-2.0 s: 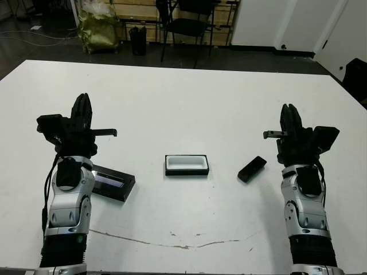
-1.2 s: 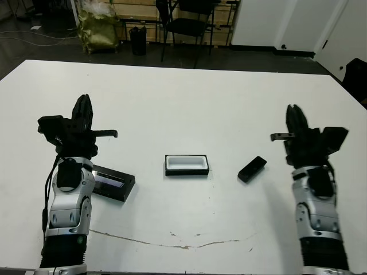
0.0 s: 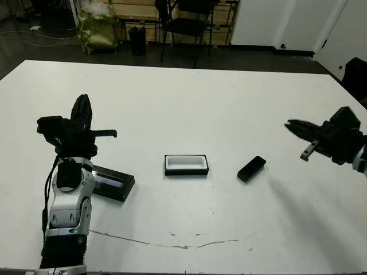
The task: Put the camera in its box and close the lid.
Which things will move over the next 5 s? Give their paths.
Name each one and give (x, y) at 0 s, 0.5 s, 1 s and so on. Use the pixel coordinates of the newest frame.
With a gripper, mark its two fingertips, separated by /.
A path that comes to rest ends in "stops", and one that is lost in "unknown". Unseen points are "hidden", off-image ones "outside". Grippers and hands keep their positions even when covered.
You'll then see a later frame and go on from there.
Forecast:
right gripper: (284, 124)/(288, 120) (275, 121)/(277, 116) (265, 117)/(265, 112) (255, 135)/(254, 129) (262, 157)/(259, 152) (256, 170)/(253, 165) (257, 175)/(254, 170) (259, 178)/(251, 170) (255, 183)/(251, 179) (247, 182)/(244, 177) (246, 179)/(243, 174)

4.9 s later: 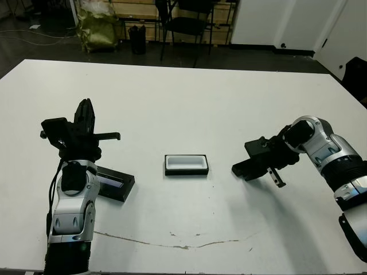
small black camera: (249, 166) (247, 162) (246, 160) (244, 158) (243, 157) (243, 156) (243, 155) (243, 154) (244, 152) (245, 150) (245, 149)
right gripper: (245, 180)/(243, 176) (246, 173)/(244, 168) (239, 172)/(237, 167) (236, 170)/(234, 165) (234, 167)/(232, 162) (229, 165)/(228, 160) (226, 164)/(225, 160) (225, 161)/(225, 156) (227, 156)/(226, 151) (228, 152)/(228, 148) (229, 151)/(229, 147)

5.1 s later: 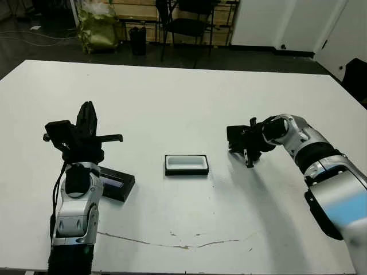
small black camera: (245, 148) (245, 148) (245, 148) (245, 148) (245, 148) (245, 148) (245, 148) (245, 148) (245, 147) (245, 142) (234, 132)
right gripper: (229, 151)/(229, 147) (233, 112)/(235, 109) (265, 97)/(269, 93) (265, 117)/(271, 111) (255, 145)/(271, 131) (250, 153)/(272, 131) (246, 155)/(264, 136) (242, 154)/(254, 143) (242, 150)/(250, 142) (243, 146)/(251, 137) (232, 138)/(238, 127)

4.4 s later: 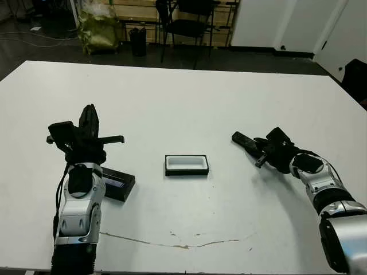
small black camera: (248, 144) (236, 134) (225, 125) (215, 127) (207, 137) (198, 146) (194, 149) (191, 150) (190, 153) (189, 156) (188, 158)
right gripper: (245, 148)/(253, 139) (234, 140)/(241, 129) (223, 132)/(228, 120) (215, 134)/(218, 121) (208, 143)/(209, 129) (201, 153)/(200, 138) (197, 155)/(195, 140) (194, 157)/(193, 142) (193, 159)/(191, 145) (192, 161)/(190, 147) (192, 164)/(189, 149)

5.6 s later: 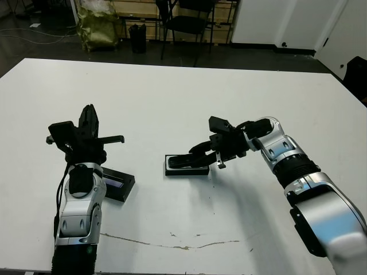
left gripper: (88, 105)/(92, 104) (88, 105)/(92, 104) (88, 105)/(92, 104) (87, 106)/(91, 105) (87, 106)/(92, 105) (88, 107)/(92, 106) (84, 107)/(88, 108) (77, 108)/(80, 110) (69, 110)/(72, 113) (69, 124)/(72, 129) (79, 154)/(80, 161)
right gripper: (191, 166)/(189, 152) (189, 167)/(188, 152) (187, 167)/(185, 152) (185, 171)/(183, 152) (186, 165)/(183, 136) (198, 124)/(206, 101) (214, 103)/(228, 89) (228, 106)/(238, 98) (242, 110)/(248, 106) (250, 111)/(256, 109) (254, 110)/(259, 108)

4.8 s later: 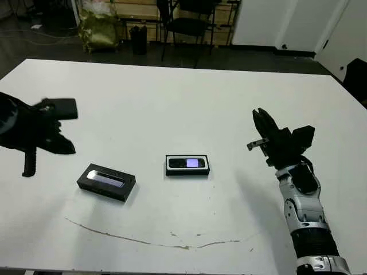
black box lid: (106, 182) (106, 182) (106, 182) (106, 182) (106, 182) (106, 182) (109, 179) (112, 175) (115, 172) (117, 171) (127, 172)
left gripper: (73, 146)/(76, 152) (87, 166)/(87, 174) (87, 178)/(86, 186) (87, 190)/(85, 199) (85, 196)/(82, 205) (90, 195)/(88, 203) (95, 187)/(93, 195) (95, 177)/(94, 185) (96, 168)/(95, 175) (94, 162)/(93, 168) (107, 158)/(106, 164)
right gripper: (253, 110)/(259, 108) (255, 110)/(260, 108) (255, 109)/(260, 107) (255, 108)/(261, 106) (257, 106)/(262, 104) (257, 101)/(263, 100) (257, 102)/(263, 100) (257, 104)/(263, 102) (257, 104)/(263, 102) (255, 105)/(261, 104) (255, 110)/(260, 108)

